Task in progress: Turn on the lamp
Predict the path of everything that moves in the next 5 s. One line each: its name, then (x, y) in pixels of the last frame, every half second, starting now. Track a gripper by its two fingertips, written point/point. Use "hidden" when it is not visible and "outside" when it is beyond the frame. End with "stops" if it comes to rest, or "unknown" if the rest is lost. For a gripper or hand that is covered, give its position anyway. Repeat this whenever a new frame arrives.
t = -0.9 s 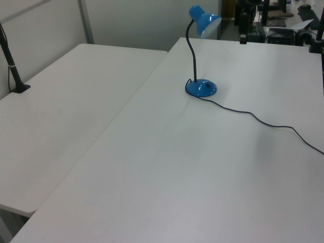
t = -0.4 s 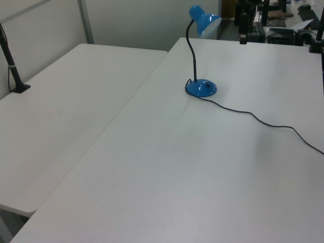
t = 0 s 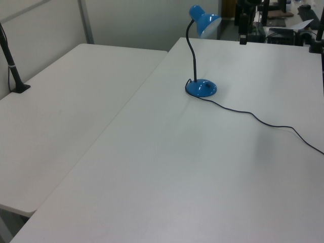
gripper: (248, 33)/(243, 44) (247, 40)/(244, 46) (245, 44)/(245, 44) (234, 54)/(234, 54) (224, 71)/(223, 72) (213, 81)/(213, 82) (210, 82)/(210, 82) (208, 83)/(208, 83) (207, 83)/(206, 83) (207, 81)/(207, 81) (215, 82)/(215, 83)

